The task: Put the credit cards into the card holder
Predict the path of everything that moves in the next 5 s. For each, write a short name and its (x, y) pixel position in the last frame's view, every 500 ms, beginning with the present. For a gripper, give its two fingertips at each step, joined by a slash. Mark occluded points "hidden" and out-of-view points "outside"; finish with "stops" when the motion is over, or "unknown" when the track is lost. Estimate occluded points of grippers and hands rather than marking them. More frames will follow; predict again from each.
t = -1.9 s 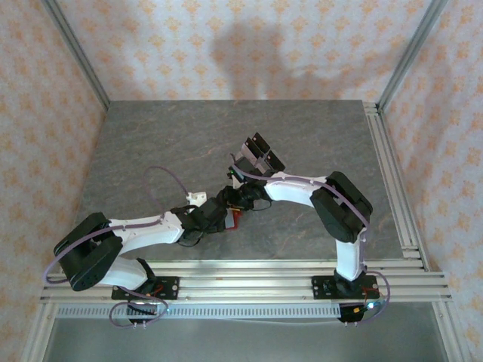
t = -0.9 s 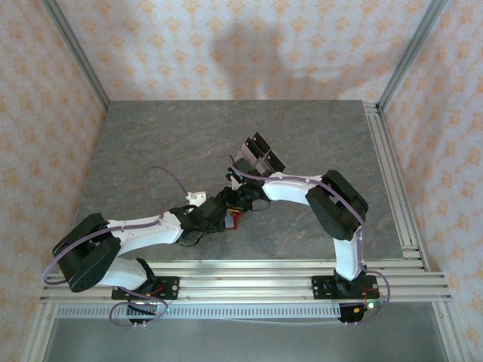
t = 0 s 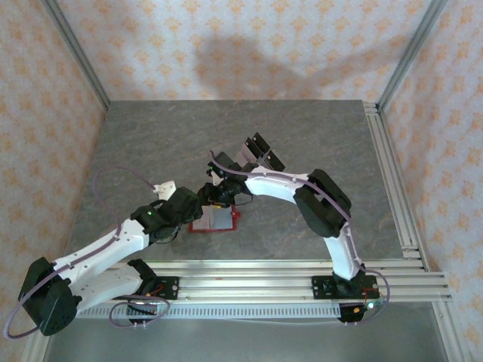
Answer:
robot's left gripper: (166, 213)/(193, 204) (163, 208)/(190, 197) (159, 203)/(186, 192) (169, 191)/(197, 185) (162, 194)/(189, 185) (161, 198)/(188, 190) (162, 199)/(189, 191) stops
robot's right gripper: (199, 205)/(210, 207) (191, 209)/(202, 211) (217, 174)/(229, 174) (249, 162)/(259, 158) (244, 158)/(250, 155) (243, 162)/(247, 159) (244, 161)/(245, 160) (242, 161)/(245, 160) (241, 163)/(245, 162) (242, 163)/(243, 163) (240, 158)/(240, 158)

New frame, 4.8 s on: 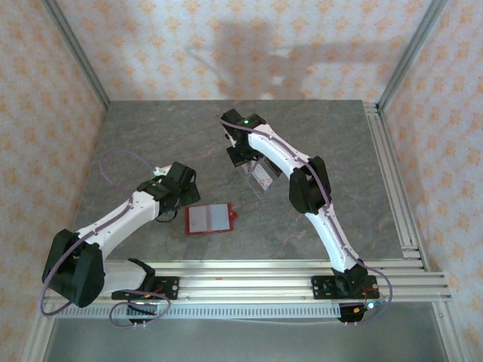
pale pink credit card: (247, 161) (241, 158) (244, 164) (253, 173) (252, 179) (237, 196) (222, 205) (221, 209) (219, 213) (218, 215) (216, 215)
robot's left gripper: (163, 201)/(190, 193) (165, 208)/(192, 200) (180, 220)/(206, 213) (187, 224)/(212, 216) (186, 218)/(212, 209) (166, 226)/(193, 218) (172, 226)/(198, 218) (170, 226)/(197, 220) stops
robot's right gripper: (243, 161)/(243, 161) (236, 153)/(236, 153) (248, 170)/(248, 170) (254, 171)/(254, 171) (257, 176)/(257, 176) (238, 198)/(238, 198) (227, 205)/(227, 205) (226, 209)/(226, 209) (224, 214)/(224, 214) stops

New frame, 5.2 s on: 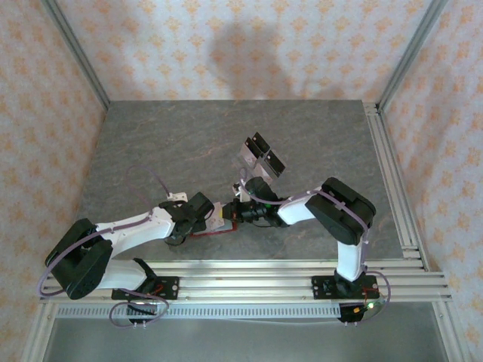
pale pink credit card: (215, 216) (214, 216) (213, 216) (213, 216) (213, 217) (212, 218) (210, 219) (207, 219) stops
robot's left gripper: (169, 226)/(195, 221) (163, 229)/(189, 223) (162, 231)/(187, 225) (162, 231)/(188, 225) (162, 231)/(188, 225) (162, 231)/(188, 225) (162, 231)/(188, 225) (162, 231)/(188, 225) (162, 231)/(188, 225) (160, 229)/(186, 221) (157, 230)/(183, 221)
robot's right gripper: (220, 215)/(220, 215) (220, 216)/(220, 216) (219, 215)/(219, 215) (218, 216)/(218, 216) (220, 219)/(220, 219) (219, 219)/(219, 219) (216, 219)/(216, 219) (214, 220)/(214, 220) (209, 219)/(212, 220) (211, 215)/(220, 216) (222, 215)/(222, 215)

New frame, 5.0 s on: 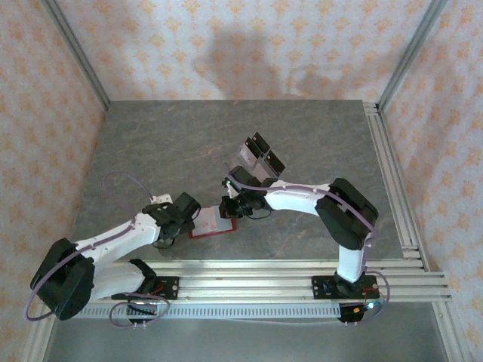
robot's right gripper: (222, 215)/(222, 215) (219, 217)/(220, 217) (214, 218)/(215, 218) (208, 220)/(208, 220) (219, 219)/(219, 219) (226, 215)/(226, 215) (218, 213)/(218, 213) (217, 217)/(217, 217) (211, 217)/(211, 217) (214, 214)/(214, 214) (215, 214)/(215, 214)

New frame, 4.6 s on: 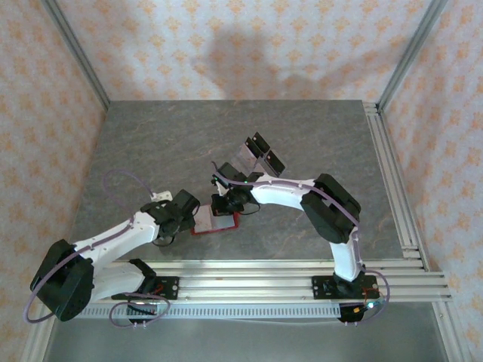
robot's left gripper: (157, 227)/(183, 218) (155, 228)/(182, 221) (157, 230)/(183, 223) (157, 227)/(184, 220) (163, 216)/(190, 208) (165, 217)/(192, 210) stops
robot's right gripper: (215, 213)/(215, 213) (214, 216)/(214, 216) (209, 217)/(209, 217) (209, 211)/(213, 211) (221, 191)/(231, 188) (217, 206)/(227, 202) (218, 211)/(228, 207) (212, 215)/(221, 212) (212, 214)/(221, 211) (221, 216)/(230, 213) (224, 227)/(233, 225)

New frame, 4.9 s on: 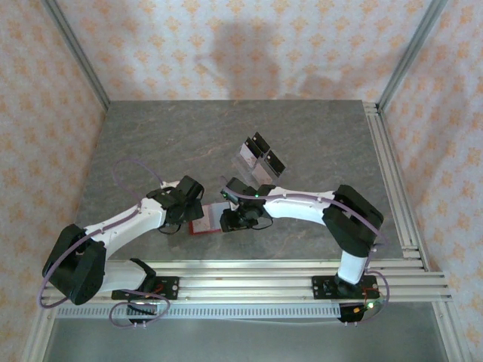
robot's right gripper: (225, 228)/(234, 226) (224, 228)/(233, 227) (222, 226)/(229, 224) (223, 227)/(229, 225) (223, 224)/(224, 224) (221, 223)/(226, 223) (228, 225)/(234, 226) (227, 226)/(233, 227) (226, 224)/(231, 225) (226, 225)/(230, 225) (227, 223)/(227, 223)

